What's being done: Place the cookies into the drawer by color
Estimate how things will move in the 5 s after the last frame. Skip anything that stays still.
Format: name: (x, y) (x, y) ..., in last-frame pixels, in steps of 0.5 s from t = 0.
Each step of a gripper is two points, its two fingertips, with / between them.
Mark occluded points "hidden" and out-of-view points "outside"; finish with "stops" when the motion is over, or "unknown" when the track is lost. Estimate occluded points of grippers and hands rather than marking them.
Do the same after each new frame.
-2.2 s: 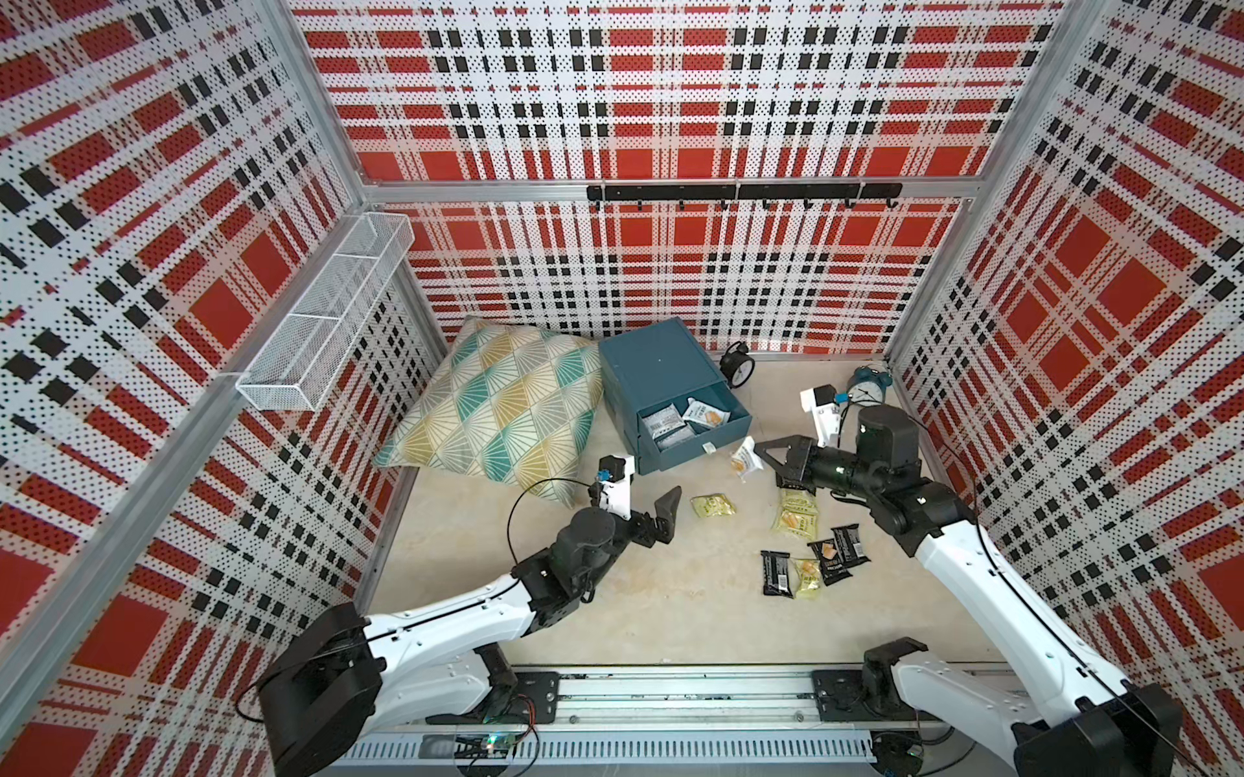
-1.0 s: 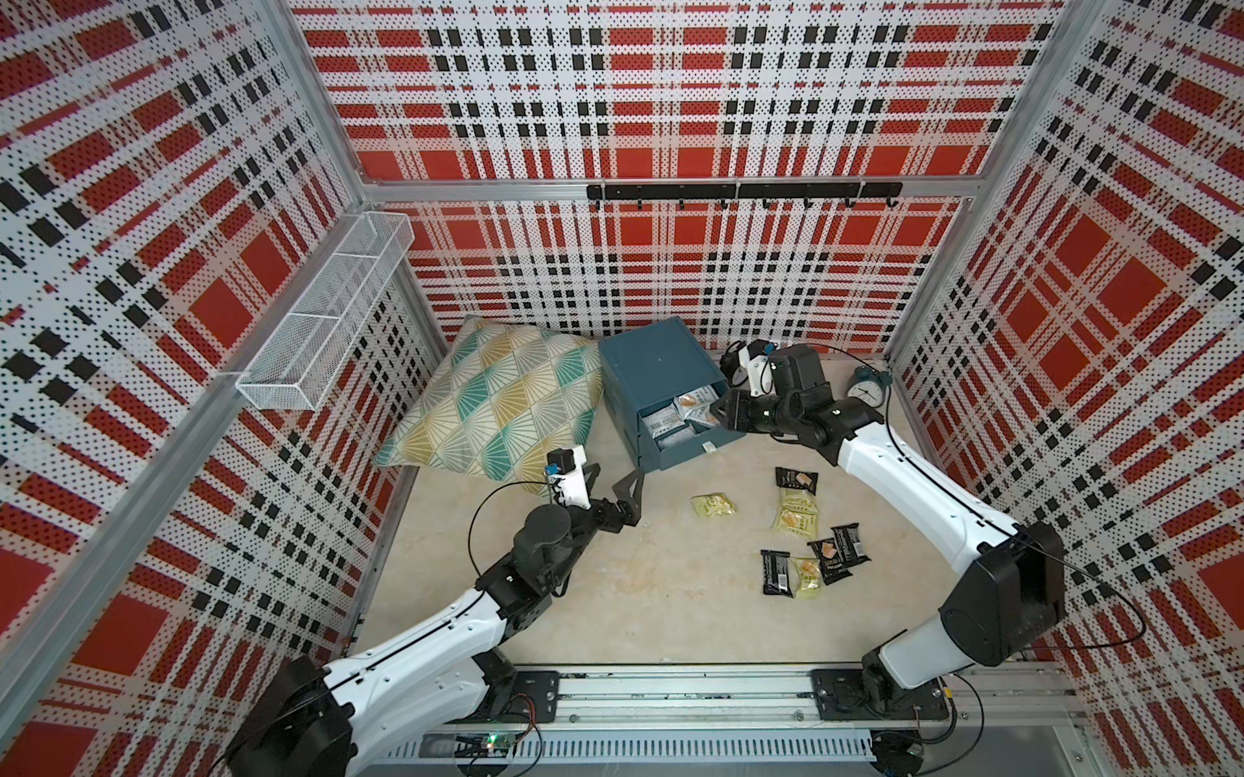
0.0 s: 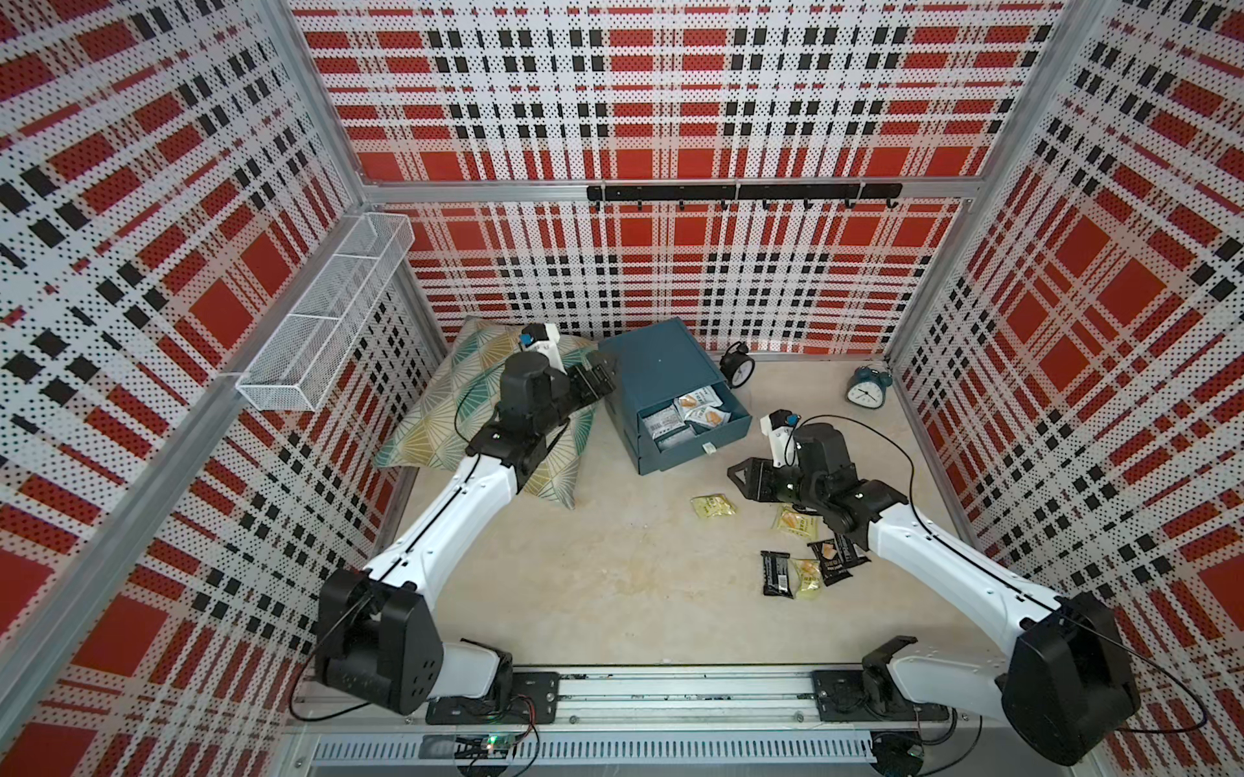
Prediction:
teal drawer: (694, 422) (694, 422) (682, 410) (674, 402) stops
robot's left gripper: (586, 374)/(621, 356) (592, 379)/(624, 365) (598, 387)/(629, 373) (603, 390)/(634, 377) (602, 394)/(636, 379) (604, 393)/(638, 379) (604, 395)/(638, 380) (603, 392)/(637, 378) (604, 386)/(639, 374) (618, 369)/(659, 368) (644, 464)/(688, 473)
robot's right gripper: (727, 472)/(745, 473) (711, 459)/(724, 461) (692, 419)/(702, 423) (682, 406)/(691, 413) (683, 418)/(696, 428) (673, 427)/(682, 435) (678, 432)/(680, 434) (700, 466)/(702, 468) (704, 462)/(723, 473) (748, 454)/(788, 468) (772, 479)/(818, 492)

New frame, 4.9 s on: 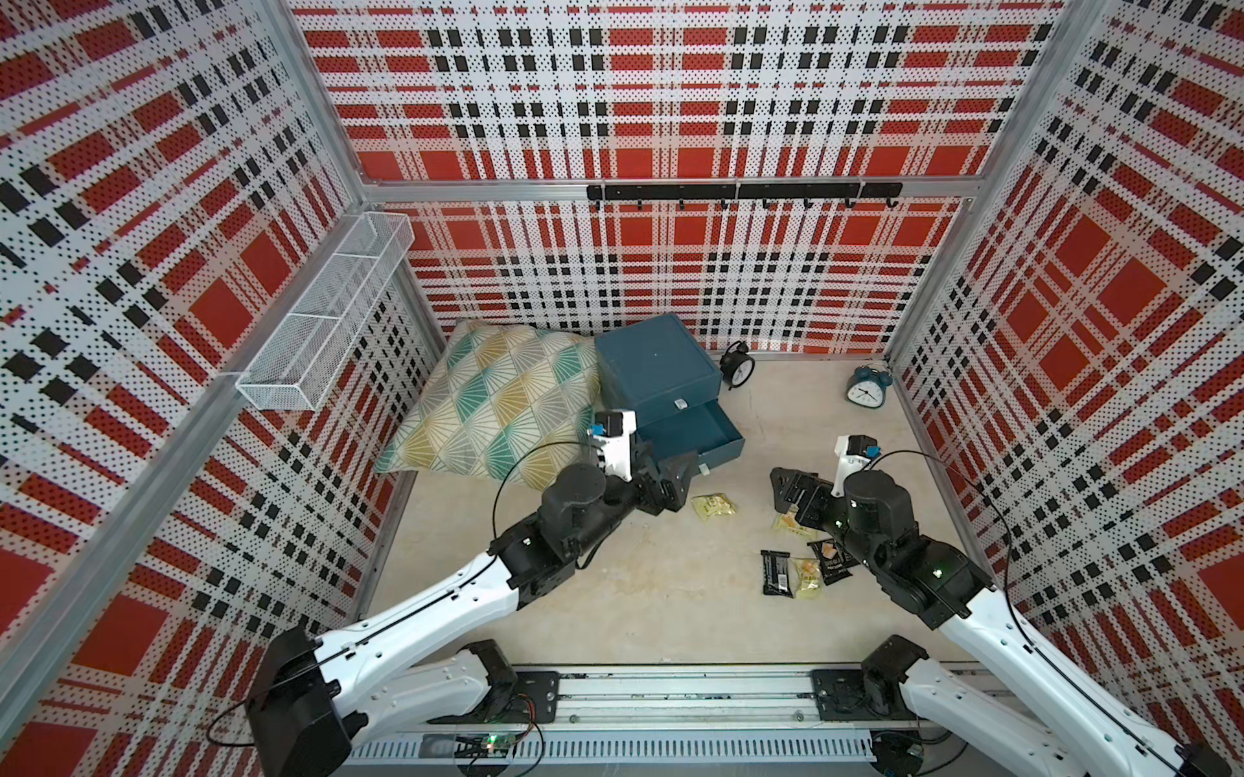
yellow cookie packet: (713, 505) (713, 505) (713, 505) (713, 505) (714, 503) (715, 501) (712, 491) (696, 452) (687, 453) stops
robot's left gripper: (650, 444)/(694, 454) (616, 478)/(659, 483) (596, 480)/(637, 482) (607, 482)/(649, 488) (609, 482)/(650, 489) (608, 482)/(650, 489) (600, 478)/(641, 488) (587, 477)/(629, 485) (588, 477)/(629, 485) (621, 487)/(663, 502) (669, 499)/(711, 527)
robot's right gripper: (773, 473)/(818, 487) (755, 500)/(801, 509) (731, 519)/(758, 523) (724, 517)/(737, 522) (722, 511)/(732, 515) (729, 510)/(731, 511) (730, 499)/(732, 499) (716, 458)/(719, 458) (690, 439)/(693, 439) (693, 450)/(719, 453) (739, 486)/(784, 496)

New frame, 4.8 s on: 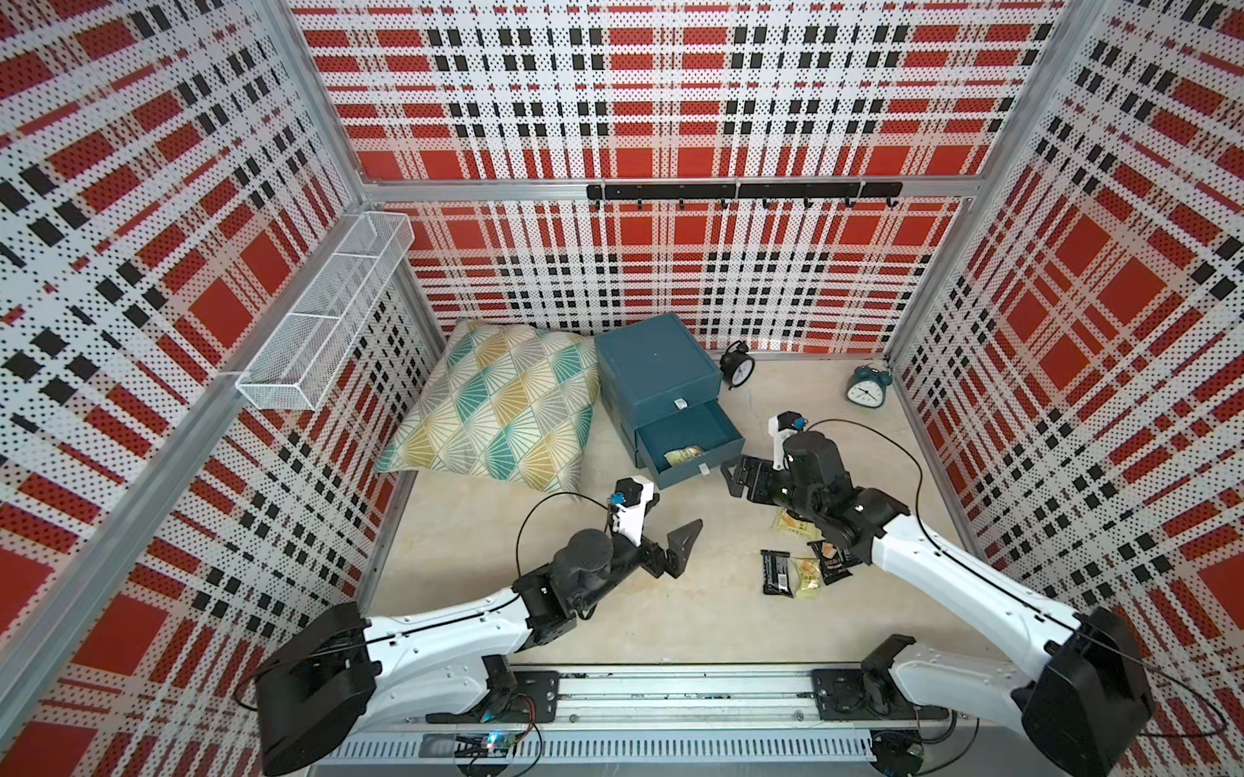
yellow cookie packet: (797, 523) hidden hidden hidden (794, 519) (788, 516) (777, 513) (760, 495) (736, 458) (716, 431) (704, 439)
robot's left gripper: (658, 497)/(700, 523) (672, 502)/(714, 530) (678, 502)/(720, 530) (672, 498)/(715, 523) (667, 492)/(710, 515) (682, 506)/(722, 531) (696, 514)/(735, 539) (668, 498)/(710, 518) (620, 482)/(659, 487) (626, 483)/(663, 490) (675, 503)/(714, 528)
robot's right gripper: (722, 468)/(761, 474) (755, 507)/(801, 521) (786, 502)/(821, 519) (793, 507)/(825, 524) (807, 515)/(826, 527) (798, 527)/(811, 535) (794, 527)/(796, 529) (777, 505)/(779, 506) (752, 460)/(754, 461) (727, 428)/(737, 432) (747, 456)/(768, 464)

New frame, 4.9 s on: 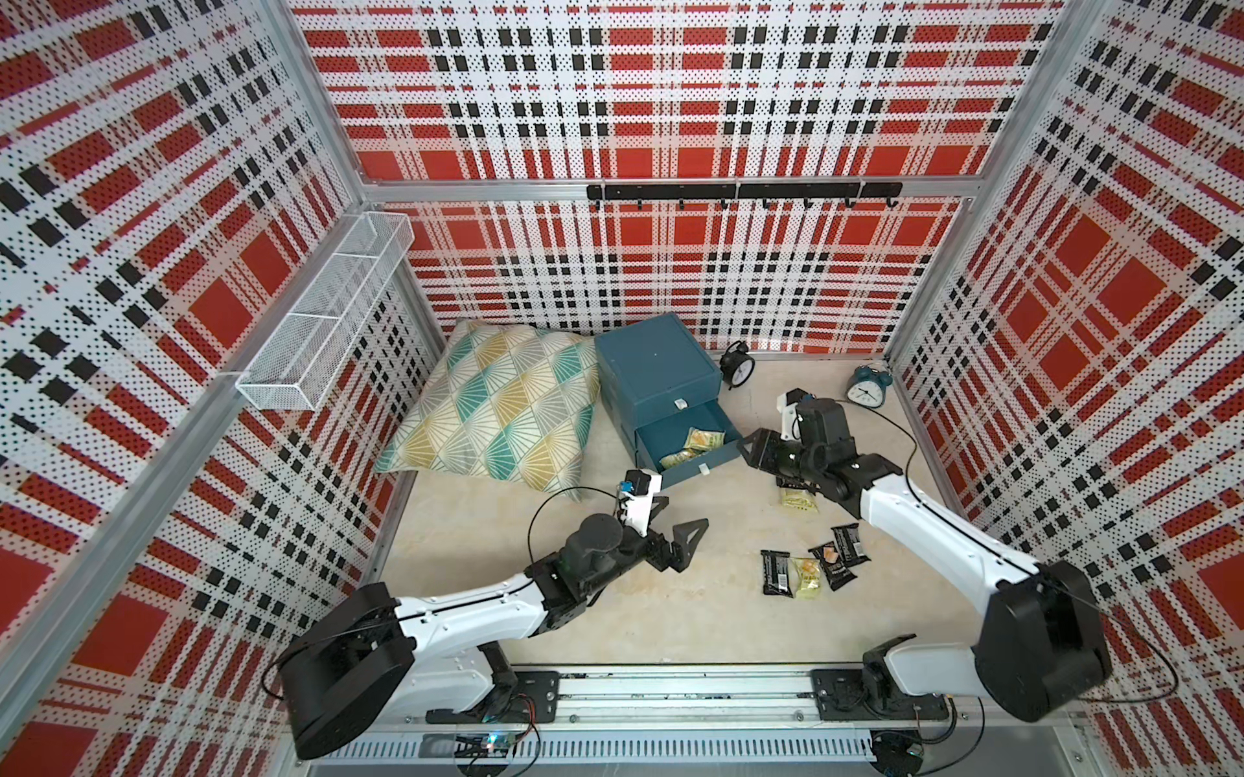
yellow cookie packet: (807, 575) (807, 575) (801, 574) (791, 573) (790, 572) (783, 565) (751, 516) (718, 466) (686, 456) (664, 455) (661, 452)
robot's left gripper: (667, 500)/(706, 523) (704, 518)/(741, 550) (711, 523)/(747, 557) (709, 524)/(746, 557) (708, 522)/(745, 555) (707, 519)/(744, 552) (662, 494)/(702, 516) (620, 479)/(657, 489) (615, 478)/(652, 489) (627, 486)/(664, 501) (683, 507)/(722, 534)
robot's right gripper: (737, 445)/(755, 452) (782, 518)/(807, 532) (794, 561)/(813, 574) (783, 547)/(803, 559) (789, 569)/(805, 578) (787, 573)/(790, 574) (768, 524)/(770, 525) (728, 473)/(731, 473) (681, 447)/(683, 447) (667, 444)/(688, 449) (726, 460)/(754, 468)

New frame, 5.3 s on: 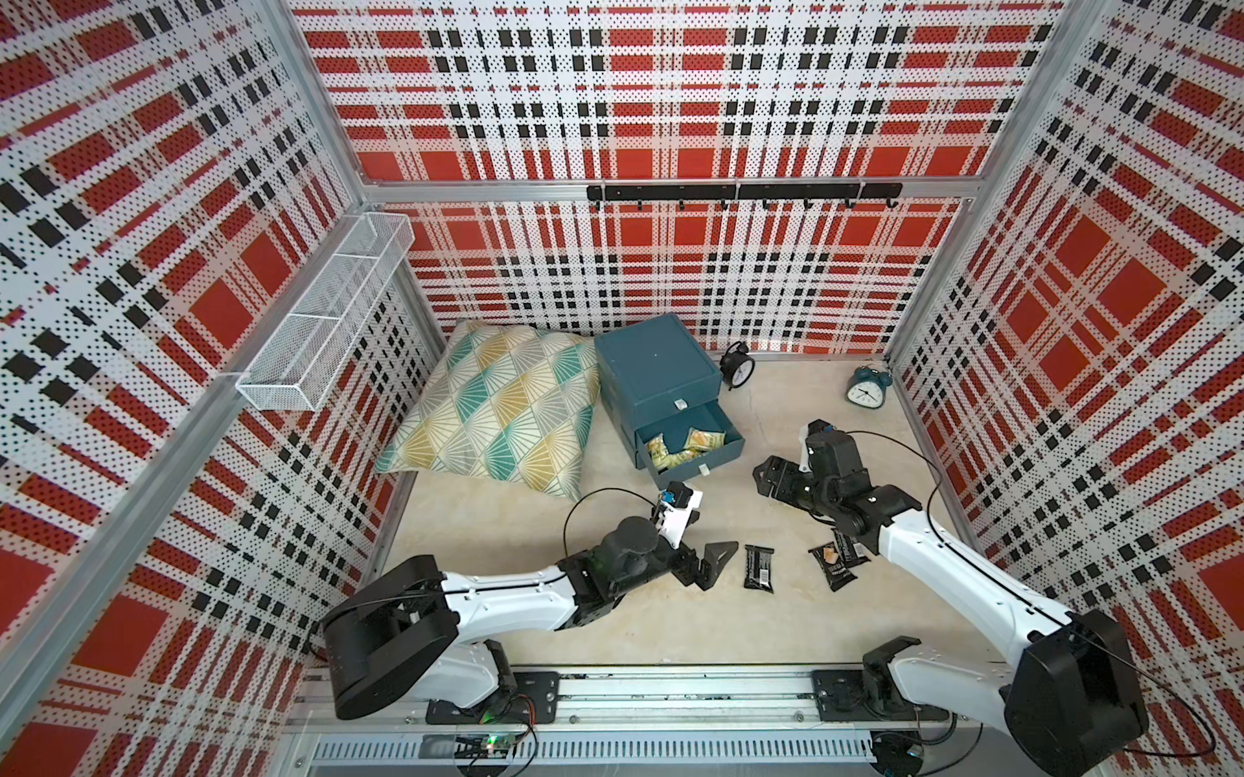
yellow cookie packet: hidden (797, 499) (797, 499) (797, 497) (770, 479) (736, 455) (702, 431) (680, 440) (678, 441) (674, 432) (671, 425)
robot's left gripper: (698, 516)/(736, 546) (702, 516)/(741, 547) (699, 516)/(738, 543) (693, 509)/(732, 536) (659, 492)/(700, 511) (628, 478)/(668, 489) (622, 476)/(661, 486) (614, 464)/(653, 467) (581, 416)/(617, 403) (605, 383)/(632, 371) (607, 388)/(635, 378)
robot's right gripper: (756, 471)/(790, 484) (798, 487)/(820, 497) (796, 494)/(811, 500) (798, 494)/(800, 495) (777, 477)/(779, 478) (740, 431)/(742, 431) (707, 417)/(723, 421) (716, 439)/(736, 443) (712, 485)/(732, 487) (700, 475)/(716, 478) (678, 441)/(691, 446)

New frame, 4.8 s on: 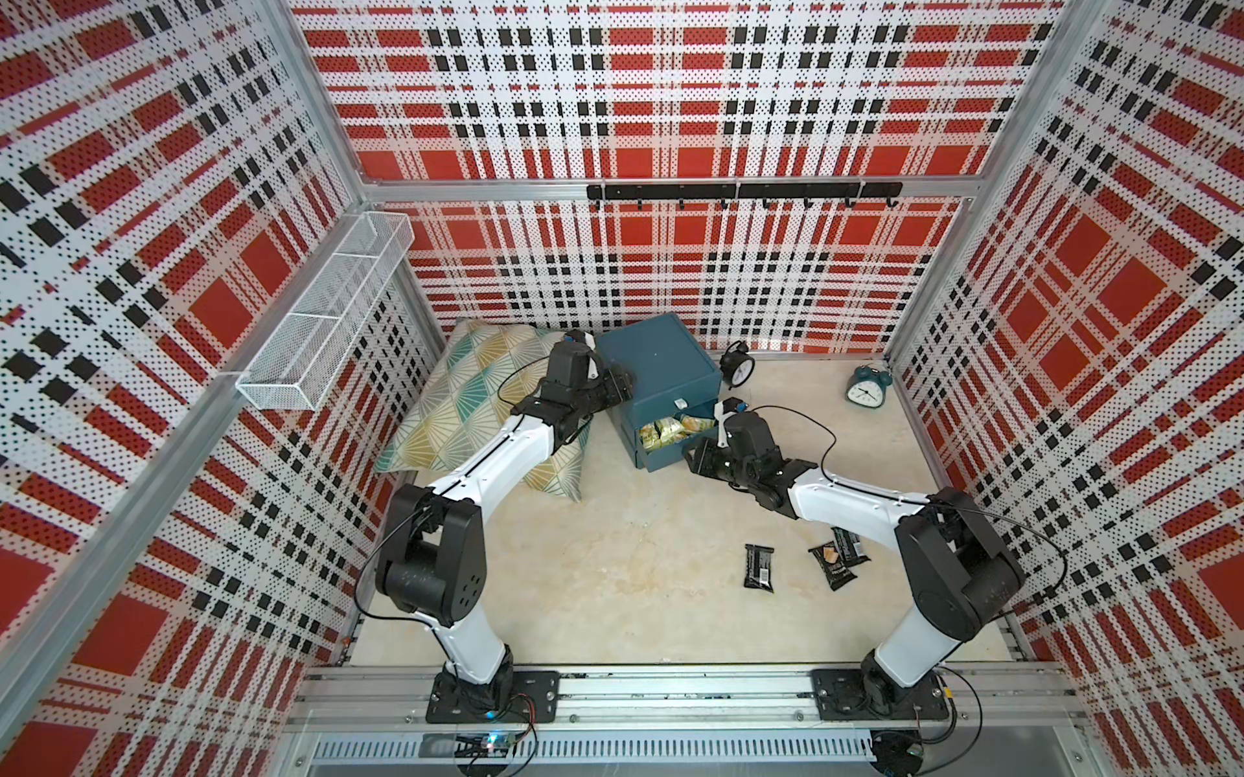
teal drawer: (673, 443) (673, 443) (673, 443) (673, 443) (673, 443) (679, 452) (687, 464) stops
robot's left gripper: (607, 388)/(635, 377) (611, 389)/(639, 378) (627, 383)/(661, 375) (619, 448)/(664, 449) (606, 458)/(648, 455) (609, 456)/(650, 452) (613, 458)/(654, 455) (627, 460)/(668, 462) (681, 469)/(723, 478) (726, 541)/(769, 556) (739, 564)/(784, 583)
robot's right gripper: (683, 449)/(698, 453) (673, 430)/(685, 438) (673, 429)/(685, 439) (679, 447)/(696, 462) (674, 443)/(683, 452) (685, 454)/(687, 456) (707, 488)/(709, 490) (712, 483)/(745, 497) (752, 501)/(794, 510) (792, 510)/(838, 524) (798, 515)/(844, 531)

